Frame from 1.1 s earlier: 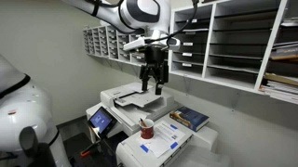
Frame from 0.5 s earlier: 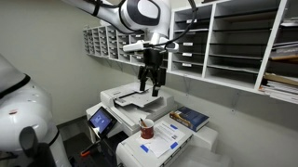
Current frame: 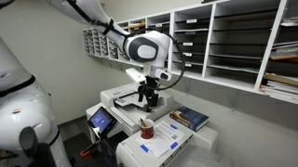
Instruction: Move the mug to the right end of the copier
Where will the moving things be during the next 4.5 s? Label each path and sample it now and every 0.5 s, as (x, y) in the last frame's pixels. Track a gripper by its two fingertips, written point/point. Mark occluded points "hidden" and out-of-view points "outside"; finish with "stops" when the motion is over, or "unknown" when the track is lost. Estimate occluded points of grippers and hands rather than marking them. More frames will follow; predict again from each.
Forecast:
red mug with pen: (147, 129) (147, 129) (147, 129) (147, 129) (146, 130) (152, 129) (162, 133) (160, 141) (156, 145) (152, 148)
gripper: (149, 111)/(141, 102) (146, 125)/(140, 116) (147, 135)/(143, 126) (149, 135)/(146, 129) (148, 134)/(148, 133) (153, 133)/(153, 132) (164, 137)/(163, 136) (162, 146)/(161, 145) (156, 148)/(156, 146) (152, 153)/(152, 151)

